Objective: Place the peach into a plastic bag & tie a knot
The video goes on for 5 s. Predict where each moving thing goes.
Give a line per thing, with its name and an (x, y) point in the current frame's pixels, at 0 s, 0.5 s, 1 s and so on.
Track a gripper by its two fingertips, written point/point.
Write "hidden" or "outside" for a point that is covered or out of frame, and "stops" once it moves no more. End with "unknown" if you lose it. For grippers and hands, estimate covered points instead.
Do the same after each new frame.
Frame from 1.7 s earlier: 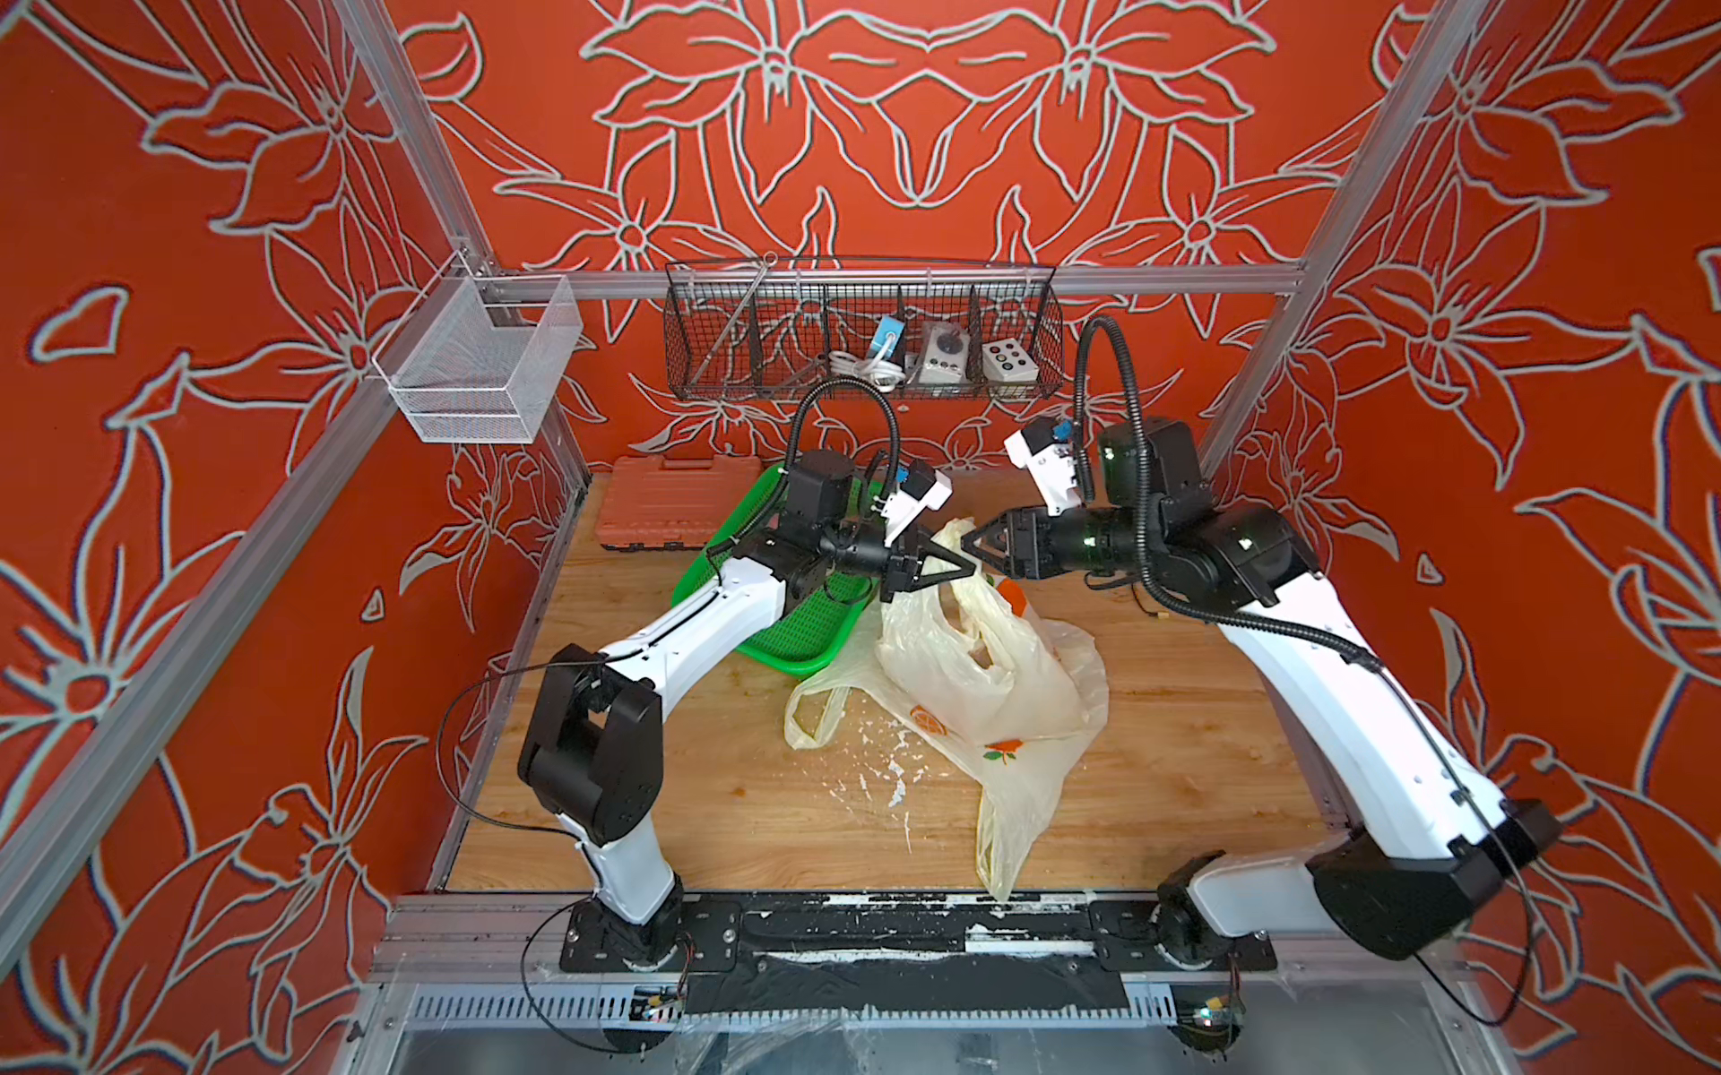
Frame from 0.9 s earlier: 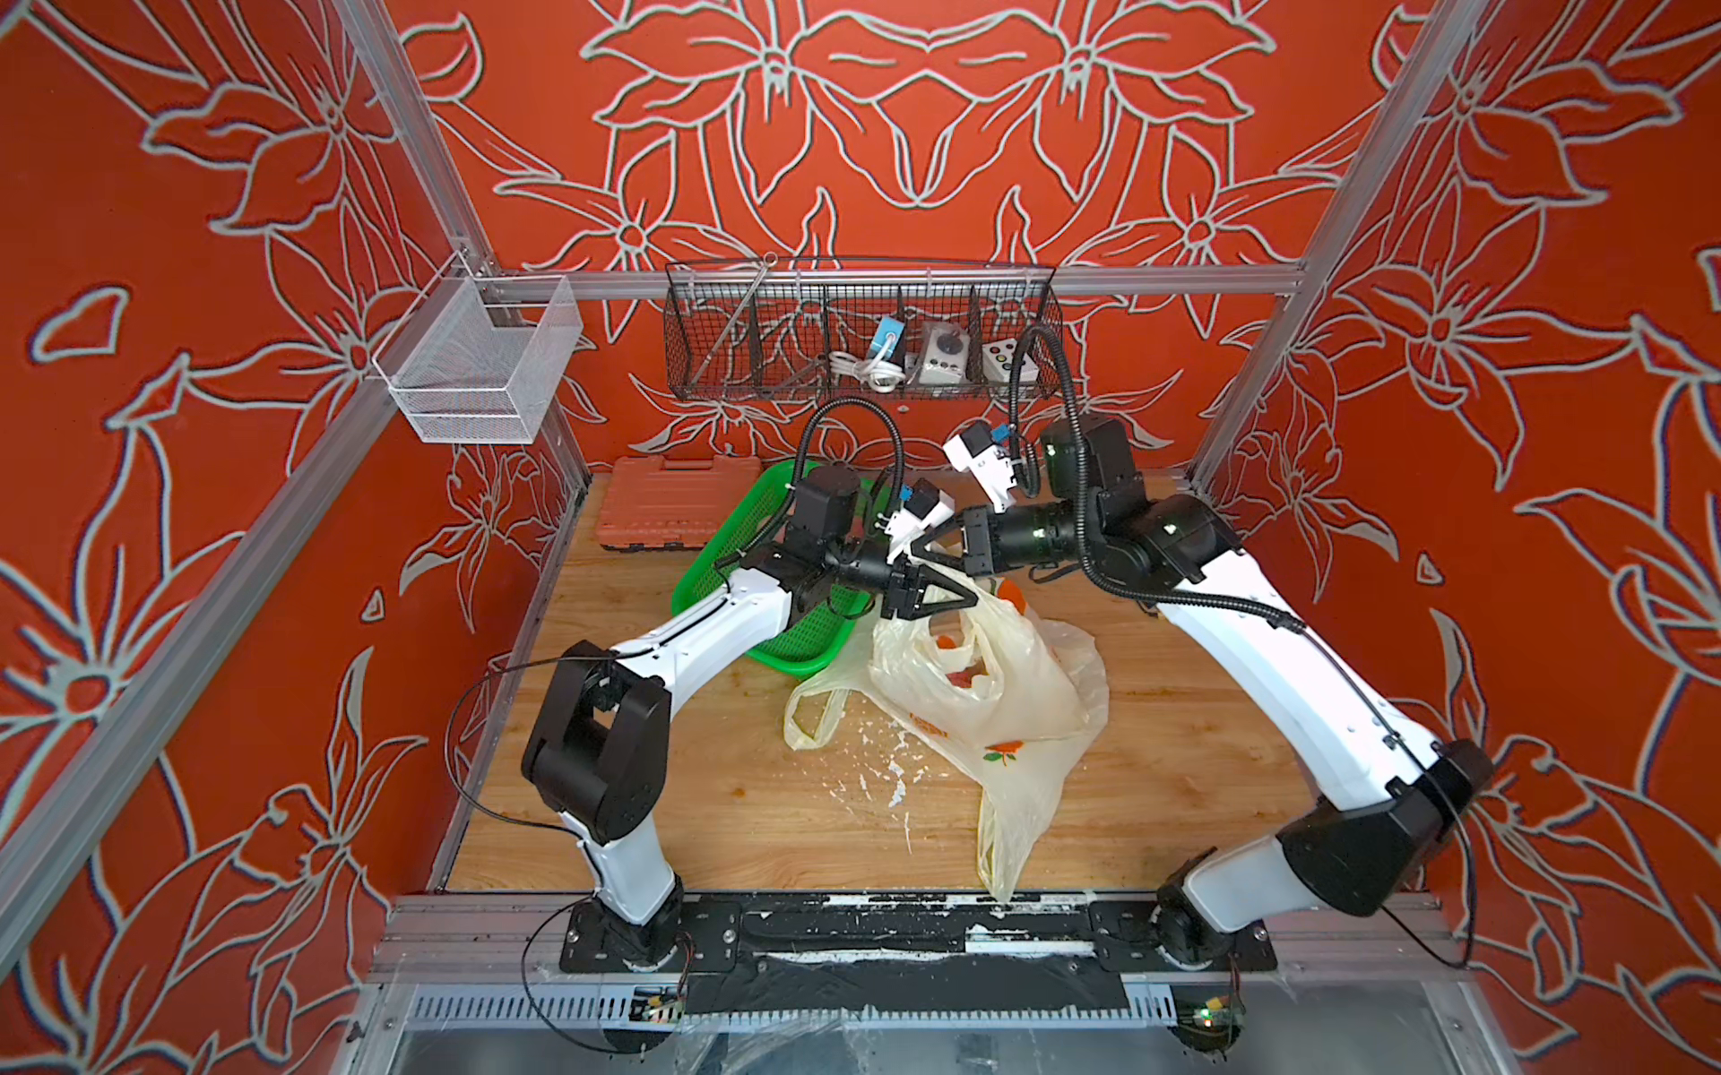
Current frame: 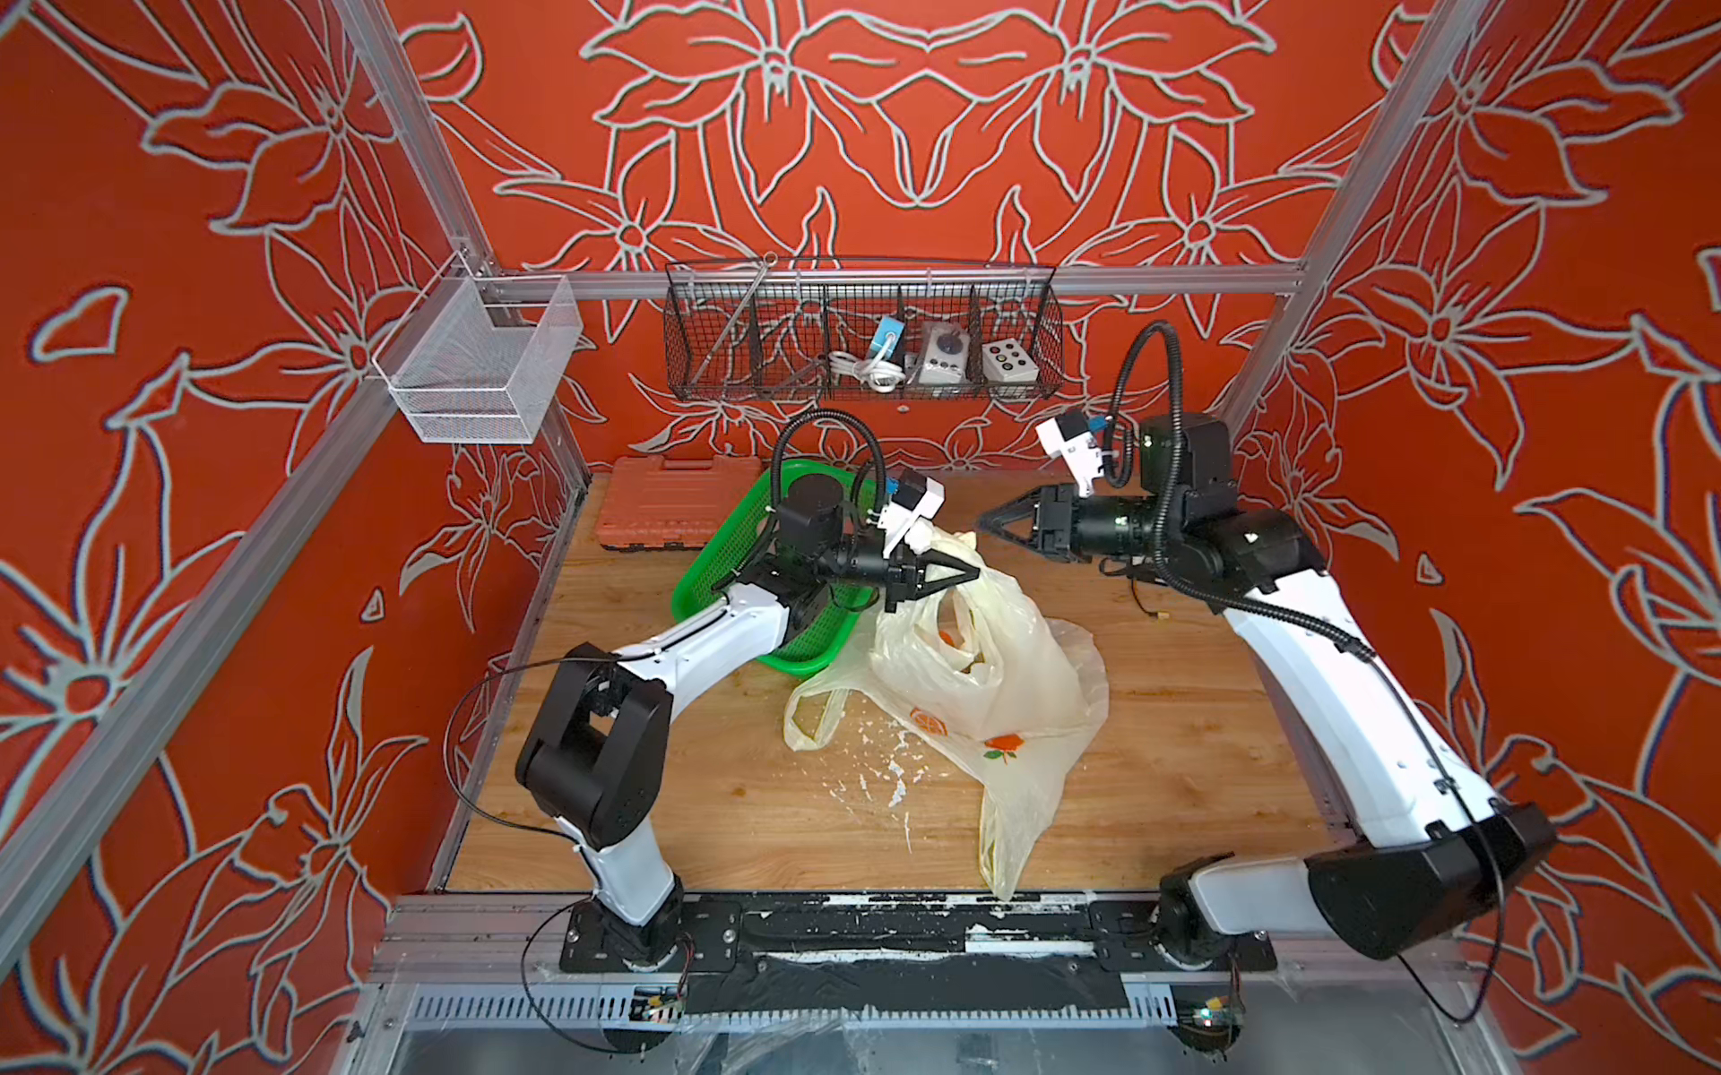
robot's left gripper: (978, 570)/(978, 573) (978, 574)/(978, 579) (965, 566)/(965, 570) (961, 581)/(961, 582) (963, 580)/(963, 581) (960, 578)/(961, 580) (972, 570)/(972, 570) (961, 590)/(962, 591) (912, 611)/(921, 625) (936, 619)/(945, 646) (948, 606)/(956, 618)
robot's right gripper: (978, 522)/(988, 527) (959, 549)/(967, 551) (981, 531)/(981, 531) (984, 519)/(997, 526) (975, 535)/(976, 535) (1008, 518)/(1008, 518) (1023, 583)/(1024, 583) (977, 629)/(978, 628) stops

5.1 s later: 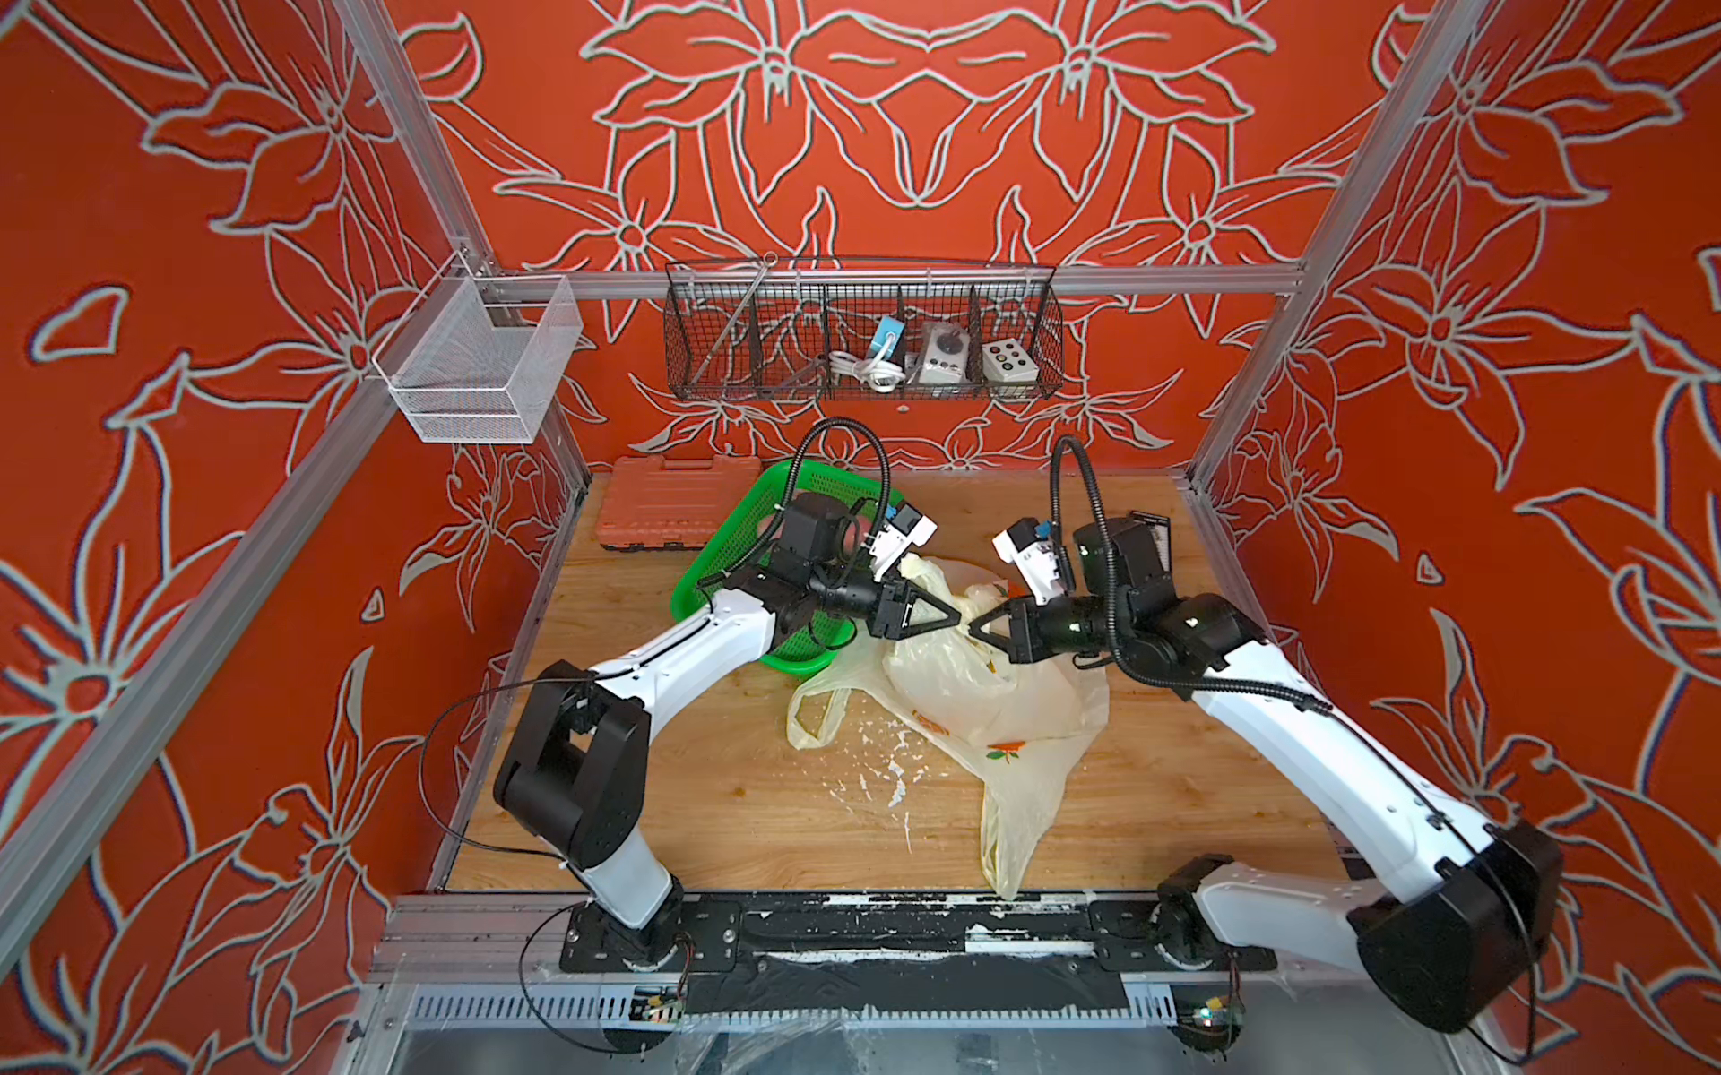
cream plastic bag with peach: (965, 653) (972, 661) (976, 668) (975, 668) (970, 662) (970, 662) (974, 659) (971, 632) stops
robot's left gripper: (951, 607)/(959, 620) (966, 617)/(967, 617) (962, 626)/(962, 627) (968, 630)/(968, 631) (966, 630)/(966, 631) (961, 628)/(962, 633) (962, 644)/(963, 653) (974, 635)/(975, 644) (993, 634)/(996, 647) (931, 587)/(939, 608) (990, 597)/(995, 611)
robot's right gripper: (971, 630)/(971, 630) (966, 636)/(970, 635) (995, 633)/(1021, 607) (971, 645)/(989, 614) (963, 644)/(974, 626) (963, 636)/(964, 635) (972, 608)/(973, 607) (970, 575)/(971, 574) (980, 565)/(981, 564) (981, 570)/(982, 569) (964, 546)/(965, 545)

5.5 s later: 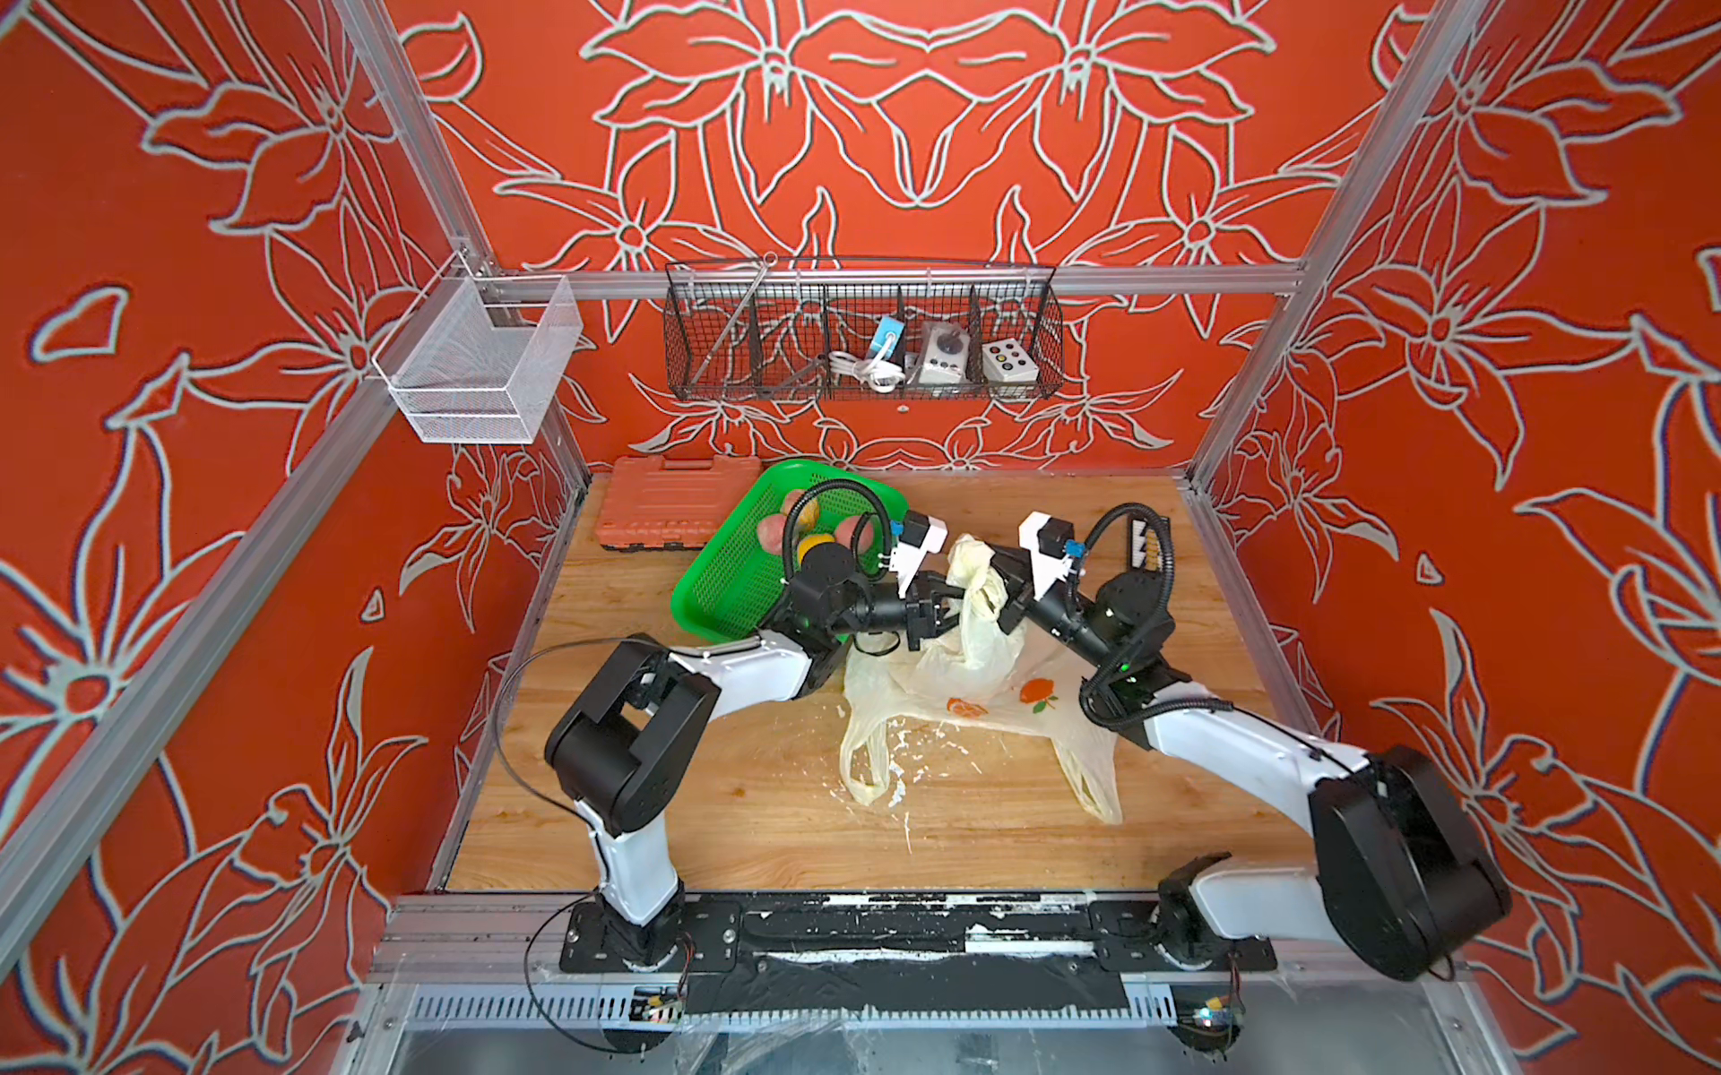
cream plastic bag with peach: (979, 610) (973, 626) (966, 615) (956, 620) (950, 628) (949, 626) (944, 633) (941, 640) stops
robot's left gripper: (990, 600)/(990, 602) (993, 610)/(994, 611) (986, 610)/(992, 626) (955, 623)/(964, 645) (902, 576)/(911, 589) (919, 553)/(924, 559) (918, 557)/(926, 565) (893, 569)/(895, 572) (919, 583)/(923, 589) (917, 572)/(924, 585) (909, 562)/(914, 574)
robot's right gripper: (968, 545)/(968, 544) (959, 550)/(960, 549) (953, 533)/(953, 532) (935, 527)/(935, 526) (938, 527)/(939, 526) (932, 538)/(932, 538) (925, 547)/(925, 547) (922, 550)/(922, 549) stops

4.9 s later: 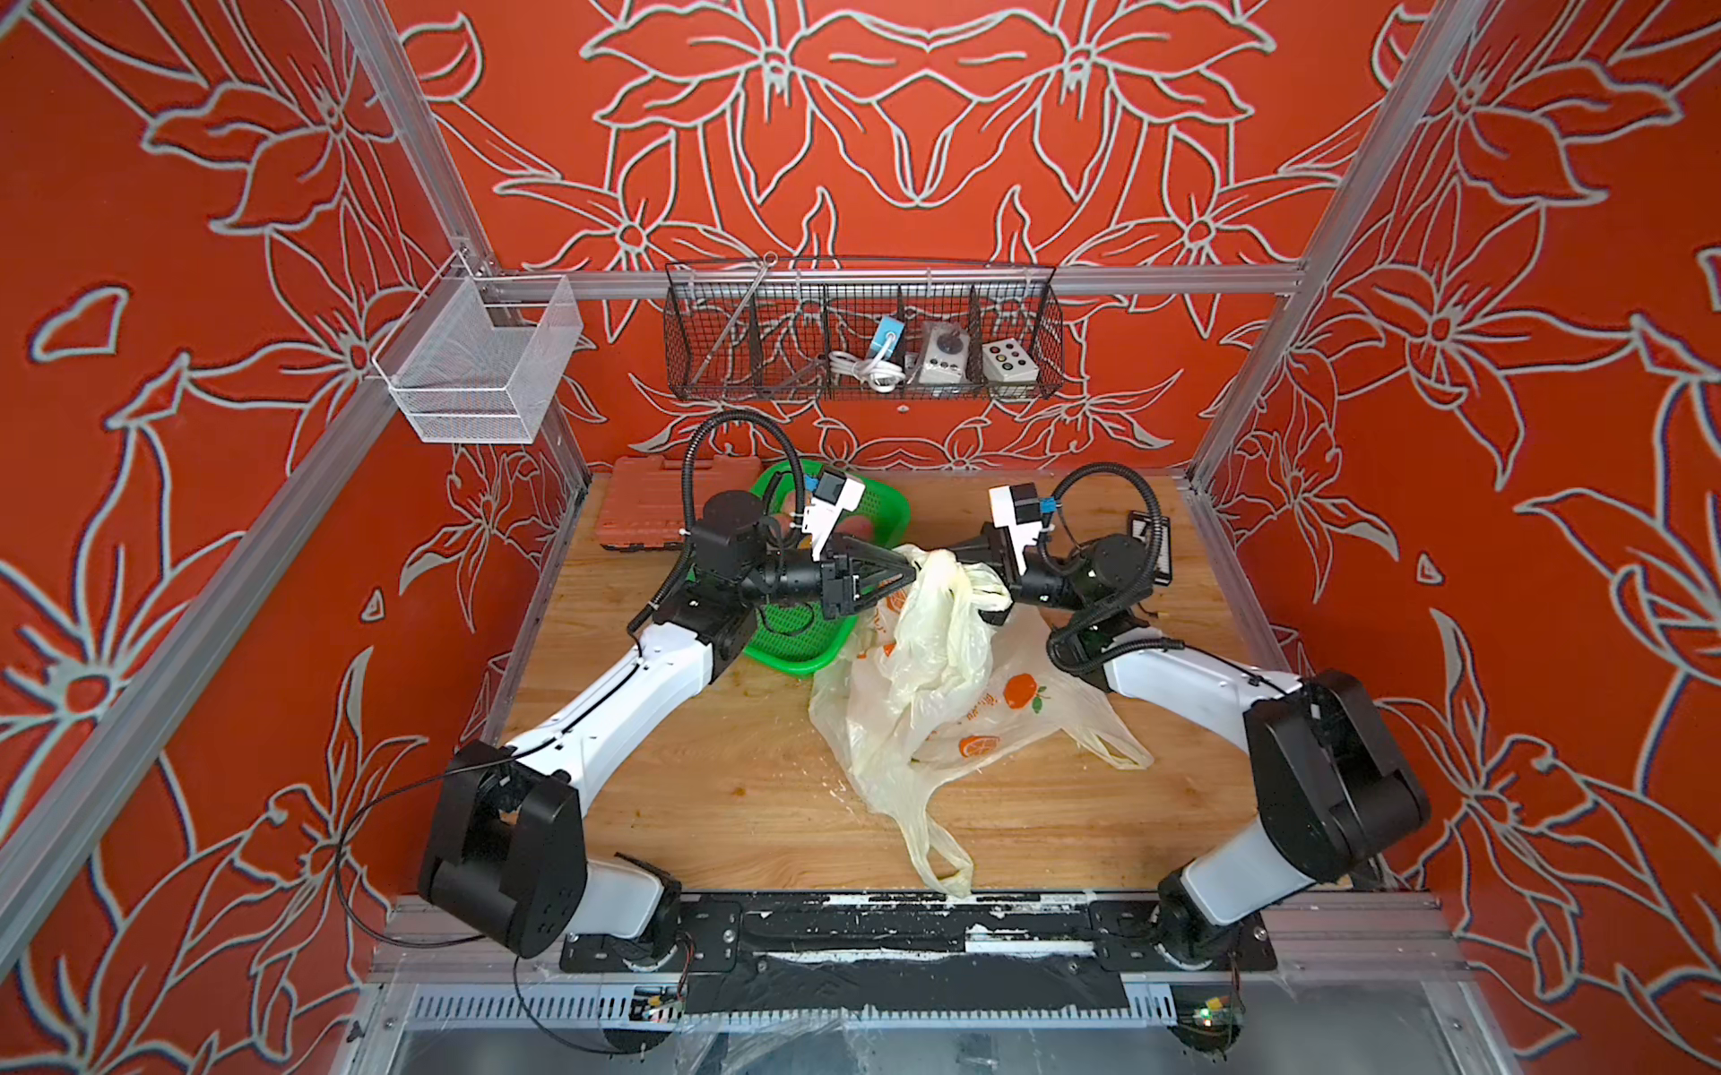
cream plastic bag with peach: (936, 648) (936, 648) (937, 646) (935, 643) (933, 642) (932, 645) (928, 653) (938, 672) (925, 691) (914, 658) (921, 677)
orange-print plastic bag: (957, 709) (957, 709) (957, 709) (957, 709) (957, 709) (957, 709) (957, 709) (957, 712) (938, 750) stops
robot's left gripper: (908, 563)/(914, 575) (917, 567)/(922, 578) (922, 576)/(922, 577) (921, 585)/(921, 586) (910, 576)/(910, 577) (908, 579)/(909, 580) (916, 587)/(917, 588) (911, 604)/(912, 604) (899, 618)/(899, 618) (876, 564)/(877, 564) (882, 588)/(882, 588)
robot's right gripper: (916, 561)/(916, 560) (913, 564)/(913, 563) (915, 561)/(915, 560) (934, 573)/(935, 559) (991, 562)/(1002, 554) (996, 594)/(1021, 599) (963, 614)/(977, 622) (999, 630)/(999, 630) (1012, 617)/(1013, 617) stops

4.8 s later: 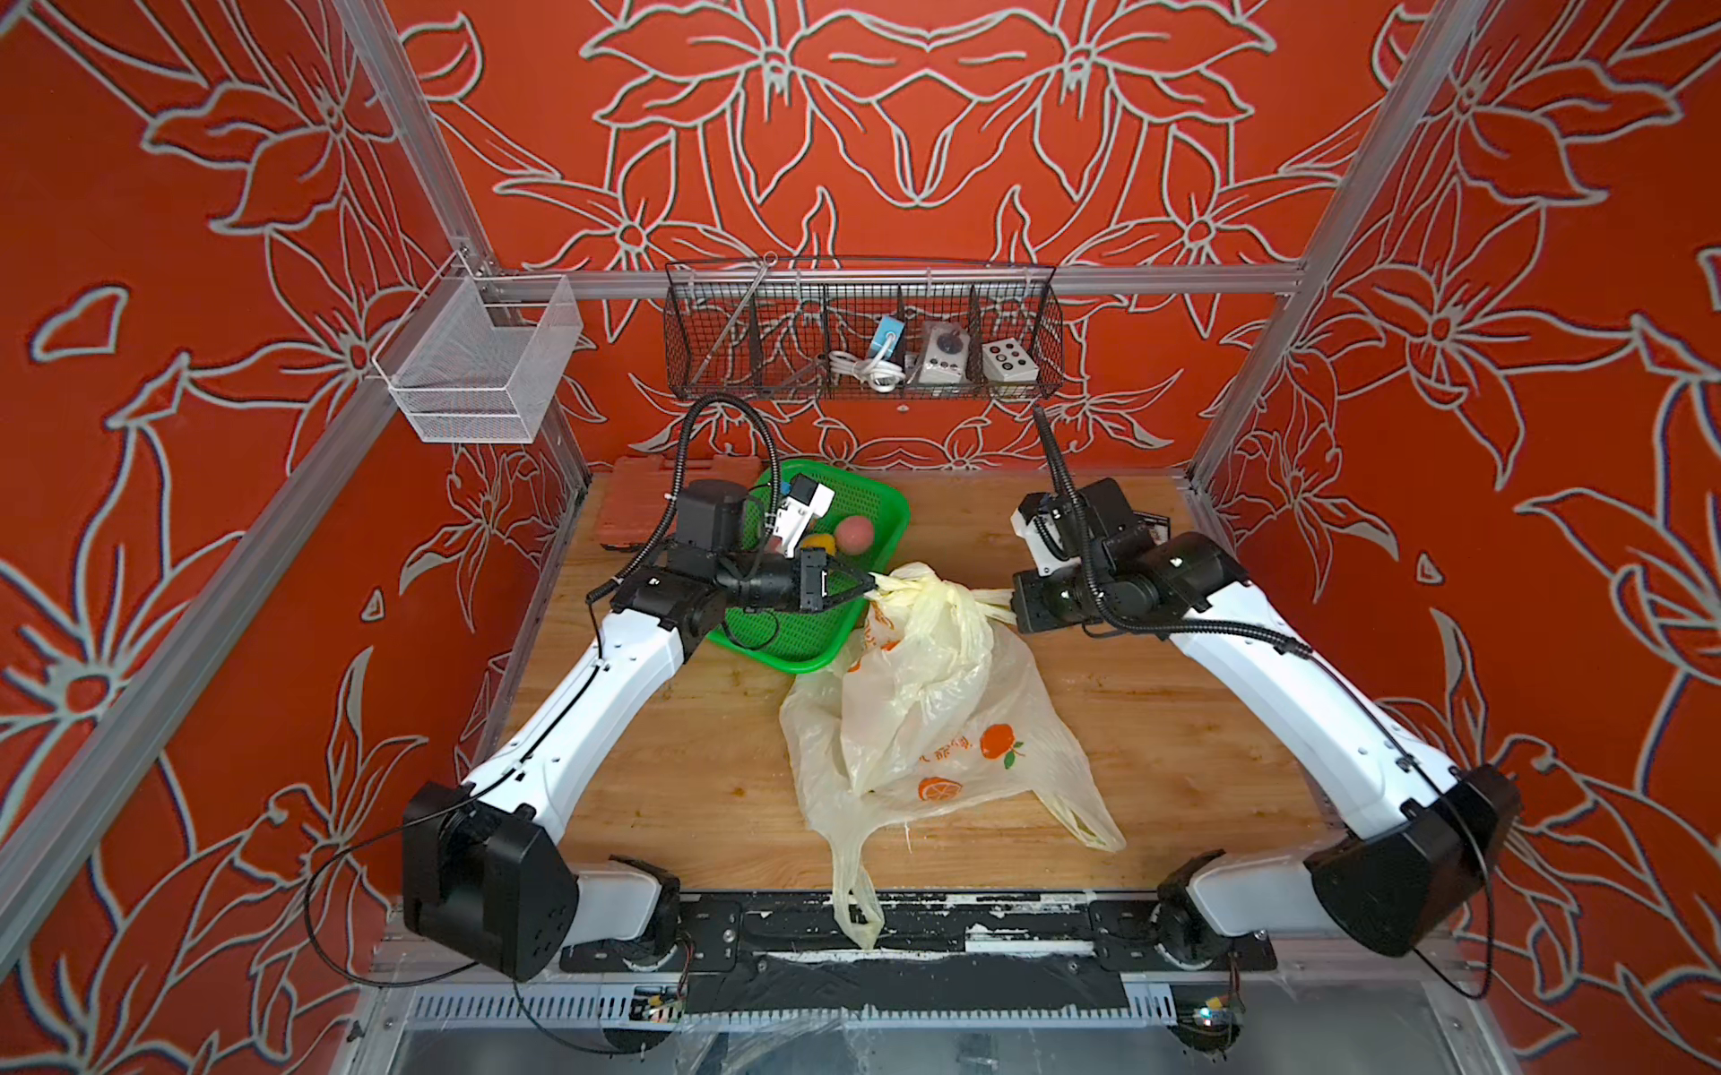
cream plastic bag with peach: (920, 672) (922, 685) (922, 693) (926, 691) (929, 689) (932, 686) (935, 687) (955, 661) (1057, 554) (1111, 567) (1111, 567)
orange-print plastic bag: (933, 750) (933, 750) (933, 750) (938, 746) (942, 743) (950, 732) (955, 726) (955, 722) (957, 707) stops
robot's left gripper: (871, 582)/(871, 582) (888, 603)/(890, 603) (885, 621)/(895, 623) (888, 632)/(896, 635) (857, 602)/(858, 603) (811, 645)/(812, 645) (837, 629)/(838, 629) (844, 620)/(860, 622) (818, 625)/(849, 630) (856, 699)/(892, 714) (959, 752)/(993, 799)
robot's right gripper: (1016, 604)/(1017, 604) (989, 609)/(990, 609) (983, 610)/(984, 610) (981, 608)/(982, 608) (1034, 602)/(1035, 602) (1055, 625)/(1056, 624) (1032, 598)/(1088, 587) (967, 648)/(971, 646) (1133, 513)/(1134, 513) (1106, 551)/(1150, 562) (1132, 626)/(1189, 634)

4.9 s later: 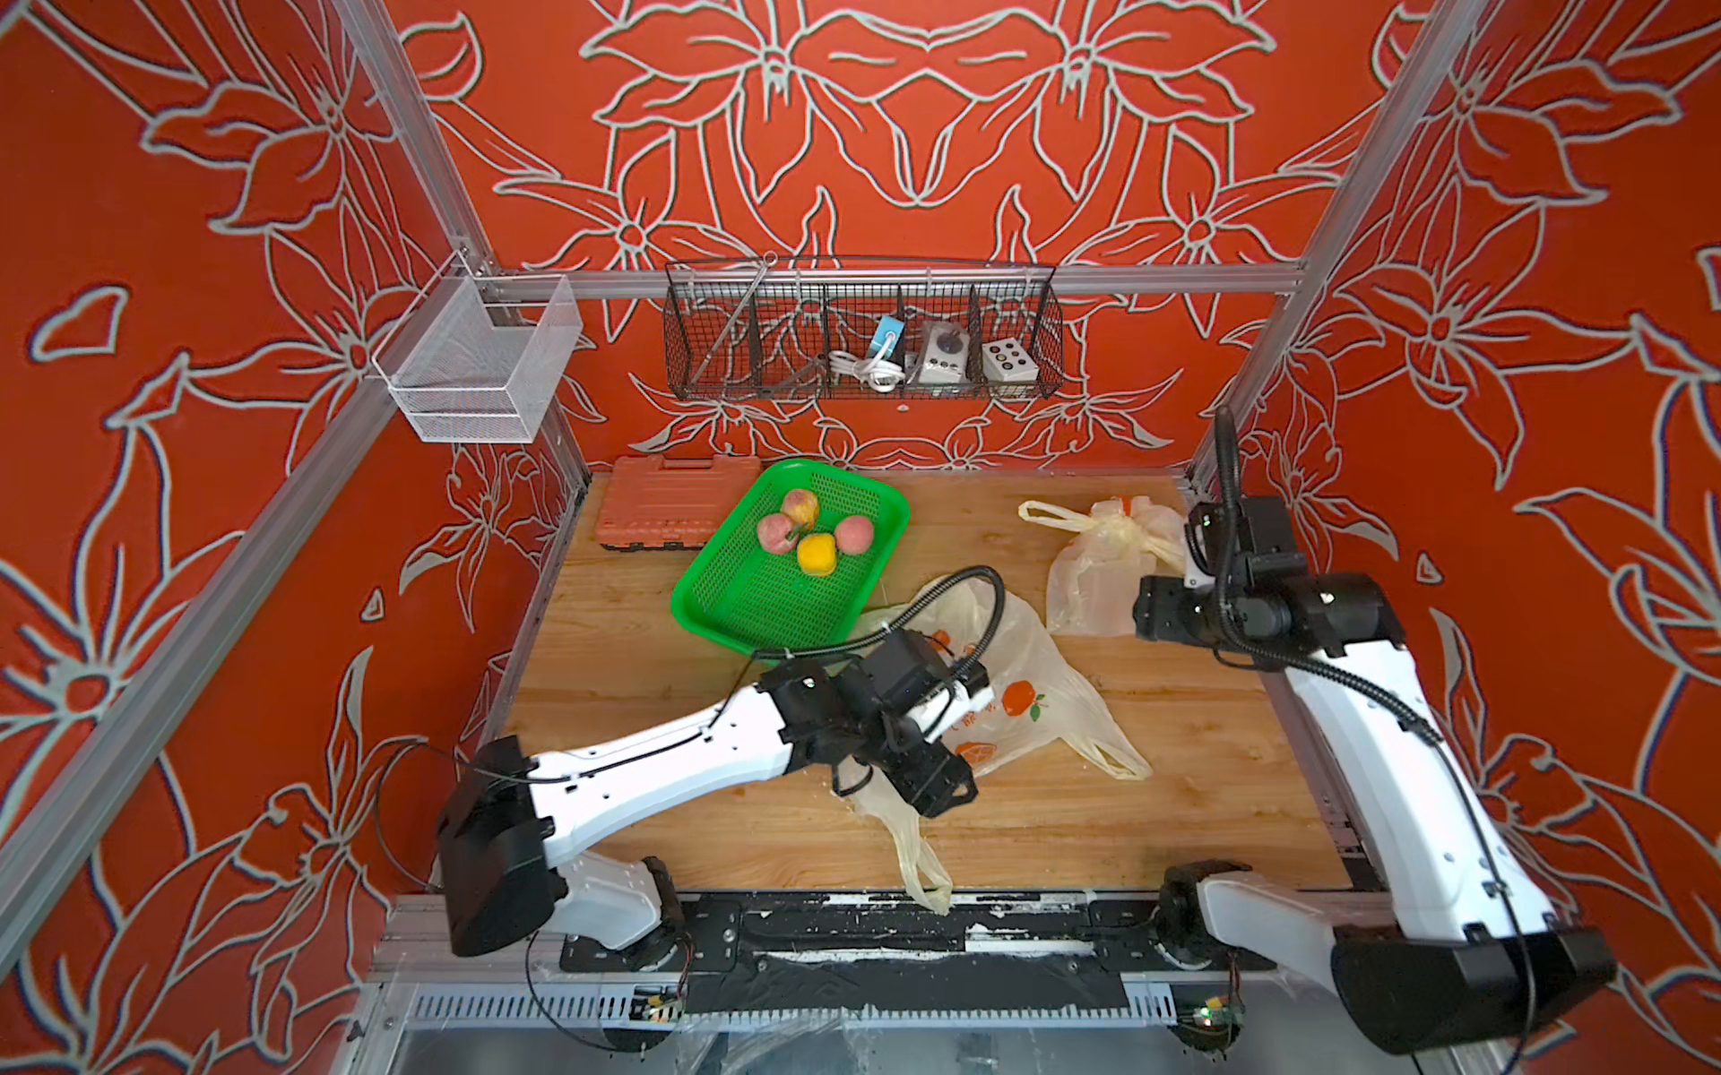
orange-print plastic bag: (957, 707) (957, 707) (987, 583) (985, 582) (985, 589) (986, 604) (984, 613) (979, 632) (1022, 683) (1000, 669) (1003, 669)
robot's left gripper: (936, 751)/(973, 793) (966, 746)/(976, 765) (951, 536)/(952, 536) (958, 517)/(959, 516) (990, 541)/(992, 540) (995, 552)/(996, 551) (982, 580)/(983, 580) (862, 618)/(894, 615) (775, 556)/(826, 548) (793, 543)/(837, 543) (801, 552)/(823, 553)
robot's right gripper: (1134, 612)/(1192, 620) (1125, 625)/(1179, 635) (1170, 605)/(1223, 628) (1067, 628)/(1116, 653) (1018, 590)/(1064, 621) (1060, 550)/(1103, 586) (1039, 608)/(1044, 609) (1059, 616)/(1059, 616) (1058, 596)/(1059, 596) (1040, 592)/(1040, 592) (1035, 588)/(1036, 588)

